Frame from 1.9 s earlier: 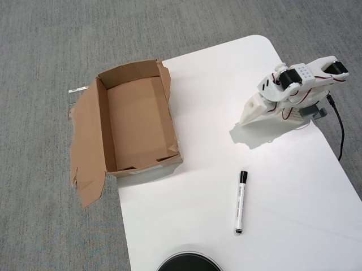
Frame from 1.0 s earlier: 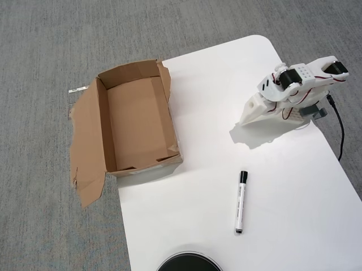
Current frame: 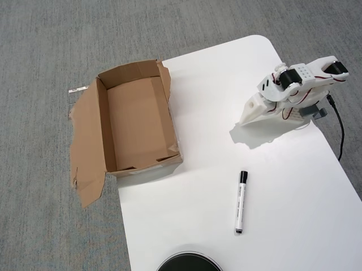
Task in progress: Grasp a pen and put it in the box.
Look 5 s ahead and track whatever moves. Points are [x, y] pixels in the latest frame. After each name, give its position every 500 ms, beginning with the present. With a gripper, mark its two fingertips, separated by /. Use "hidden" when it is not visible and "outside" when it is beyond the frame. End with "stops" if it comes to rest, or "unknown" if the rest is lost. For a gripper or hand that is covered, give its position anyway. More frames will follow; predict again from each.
gripper: [240, 122]/[240, 122] [240, 122]/[240, 122] [238, 119]/[238, 119] [253, 127]/[253, 127] [260, 145]/[260, 145] [296, 180]/[296, 180] [297, 181]/[297, 181] [294, 184]/[294, 184] [274, 176]/[274, 176] [276, 171]/[276, 171] [269, 163]/[269, 163]

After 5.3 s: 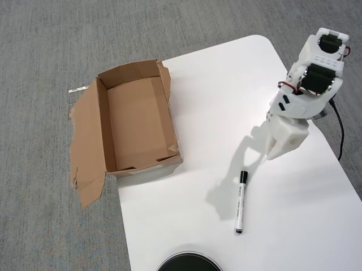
gripper: [267, 160]/[267, 160] [268, 159]/[268, 159] [265, 164]/[265, 164] [256, 185]/[235, 176] [260, 187]/[238, 179] [260, 186]/[239, 178] [257, 192]/[236, 184] [256, 192]/[236, 184] [257, 191]/[237, 184] [262, 178]/[252, 174] [262, 178]/[255, 175]

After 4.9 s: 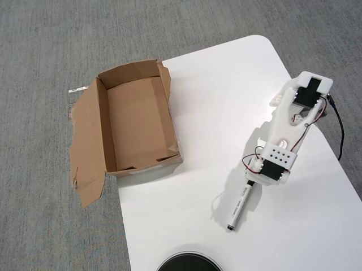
white marker pen with black cap: [243, 200] [244, 201] [244, 201] [244, 201] [244, 201] [247, 203] [251, 206] [254, 210] [246, 213] [213, 190] [168, 153]
gripper: [262, 178]/[255, 175] [263, 178]/[248, 173] [260, 187]/[242, 181] [264, 193]/[245, 185] [261, 206]/[243, 198] [261, 207]/[243, 198] [261, 207]/[258, 205] [262, 208]/[259, 207] [264, 214]/[260, 212] [220, 198]/[217, 195] [166, 145]/[164, 141]

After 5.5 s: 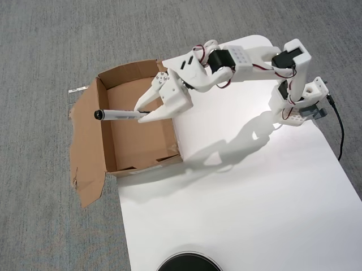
white marker pen with black cap: [123, 115] [130, 125] [138, 135] [145, 145] [145, 144] [144, 143] [144, 143] [146, 147] stops
gripper: [140, 122]/[138, 119] [133, 121]/[133, 118] [141, 131]/[140, 128] [141, 132]/[136, 116] [133, 124]/[127, 106] [147, 76]/[138, 49] [211, 32]/[199, 4] [221, 71]/[213, 57] [227, 79]/[222, 69] [225, 101]/[228, 99] [224, 111]/[231, 111]

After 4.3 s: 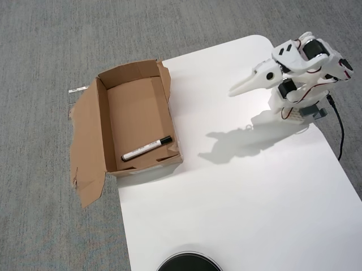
gripper: [226, 95]/[226, 91] [225, 109]/[230, 108] [226, 117]/[236, 119] [228, 119]/[238, 120] [240, 120]/[251, 119] [241, 119]/[242, 119] stops

